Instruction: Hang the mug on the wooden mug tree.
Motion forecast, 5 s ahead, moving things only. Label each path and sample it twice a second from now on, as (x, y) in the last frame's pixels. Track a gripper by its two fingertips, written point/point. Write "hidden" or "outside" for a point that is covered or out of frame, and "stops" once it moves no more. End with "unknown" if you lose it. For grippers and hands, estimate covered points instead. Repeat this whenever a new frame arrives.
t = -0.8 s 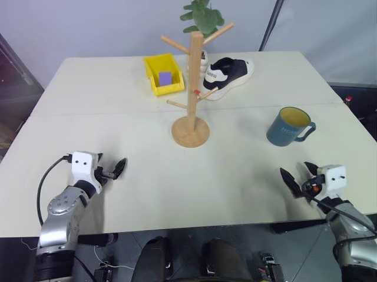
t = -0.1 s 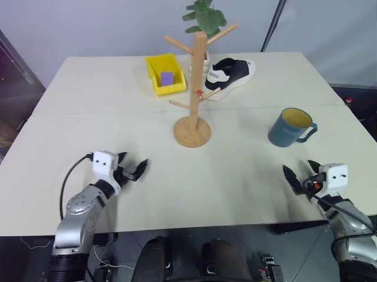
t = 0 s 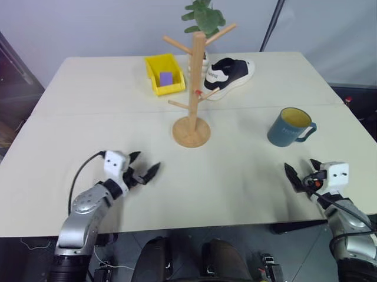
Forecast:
teal mug with yellow interior: (290, 127) (290, 127) (290, 128) (290, 129) (274, 131) (214, 131) (202, 122) (191, 110) (193, 110) stops
left gripper: (141, 152)/(160, 162) (189, 154)/(204, 177) (189, 152)/(204, 176) (190, 151)/(204, 175) (181, 147)/(197, 170) (154, 135)/(170, 155) (152, 131)/(168, 151) (147, 117)/(164, 137) (146, 115)/(165, 133) (146, 113)/(165, 133) (117, 133)/(139, 141)
right gripper: (285, 163)/(310, 159) (300, 144)/(323, 145) (301, 140)/(317, 140) (301, 136)/(310, 136) (289, 129)/(293, 127) (230, 114)/(233, 110) (216, 105)/(219, 101) (206, 94)/(209, 90) (204, 98)/(210, 89) (209, 104)/(223, 86) (250, 131)/(273, 120)

